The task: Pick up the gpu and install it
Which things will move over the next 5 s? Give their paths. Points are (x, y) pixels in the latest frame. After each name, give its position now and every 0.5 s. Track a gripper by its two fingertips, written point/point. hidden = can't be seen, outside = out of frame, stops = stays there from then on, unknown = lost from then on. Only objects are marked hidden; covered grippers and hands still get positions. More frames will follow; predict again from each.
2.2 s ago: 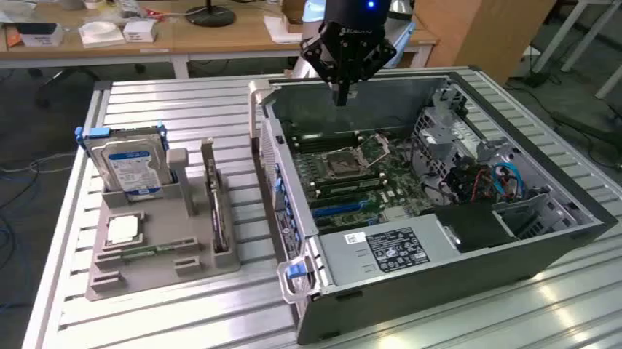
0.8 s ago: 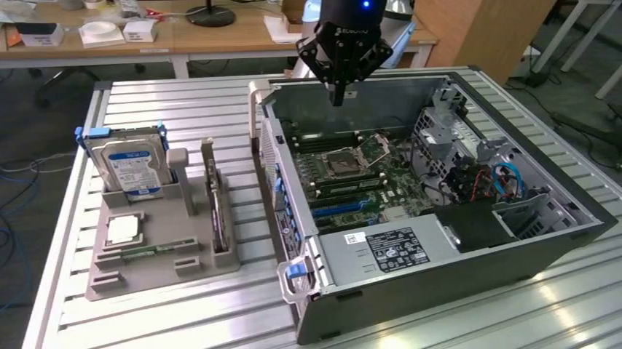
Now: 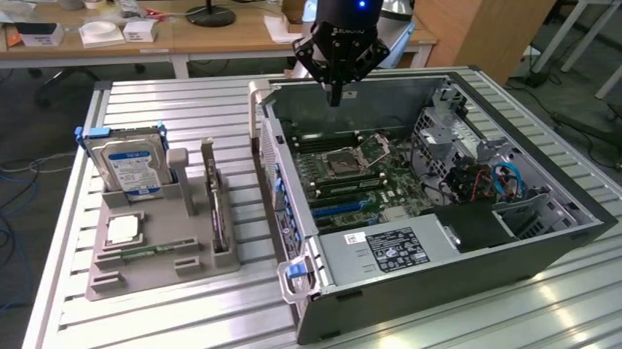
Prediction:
gripper: (331, 106)/(331, 106) (330, 106)/(329, 106) (328, 106)/(327, 106) (326, 106)/(326, 106) (323, 106)/(323, 106) (319, 107)/(319, 107) (314, 107)/(314, 107) (310, 107)/(310, 107) (306, 108)/(306, 108) (303, 108)/(303, 108) (300, 108)/(299, 108)

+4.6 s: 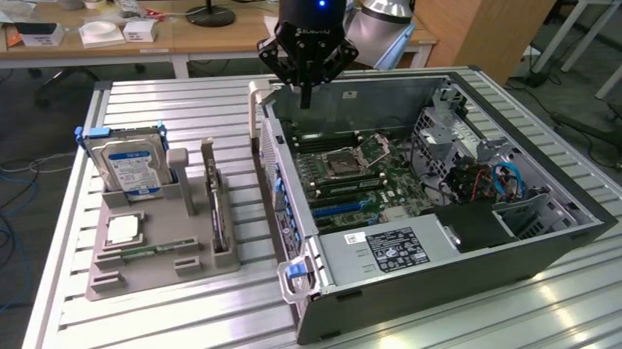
gripper: (302, 108)/(302, 108) (299, 108)/(299, 109) (296, 109)/(296, 109) (293, 109)/(293, 109) (290, 109)/(290, 109) (287, 110)/(287, 110) (284, 110)/(284, 110) (281, 110)/(280, 110) (277, 111)/(277, 111) (274, 111)/(274, 111) (270, 111)/(270, 111)

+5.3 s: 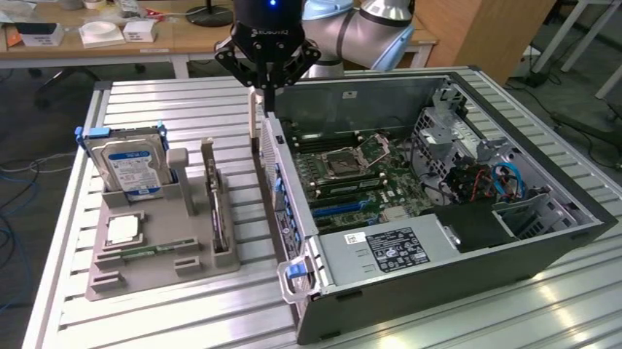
gripper: (269, 111)/(268, 111) (265, 112)/(265, 112) (262, 112)/(261, 112) (258, 112)/(258, 112) (254, 113)/(254, 113) (250, 113)/(250, 113) (245, 114)/(245, 114) (241, 114)/(241, 114) (236, 114)/(236, 114) (231, 115)/(231, 115) (225, 115)/(225, 115)

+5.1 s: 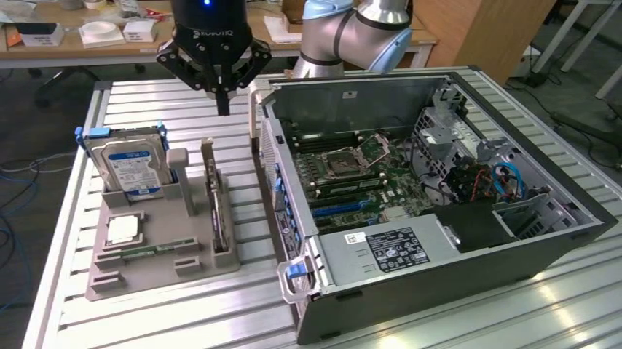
gripper: (224, 116)/(224, 116) (220, 116)/(220, 116) (217, 116)/(217, 116) (213, 117)/(213, 117) (209, 117)/(209, 117) (205, 117)/(205, 117) (202, 118)/(202, 118) (198, 118)/(198, 118) (194, 118)/(194, 118) stops

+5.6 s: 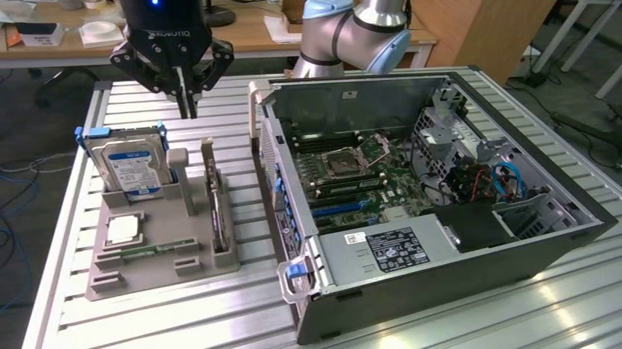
gripper: (191, 119)/(190, 119) (199, 118)/(181, 119) (207, 117)/(173, 119) (209, 117)/(170, 120) (209, 118)/(170, 122) (209, 120)/(169, 124) (209, 124)/(169, 128) (211, 127)/(171, 131) (212, 130)/(172, 134) stops

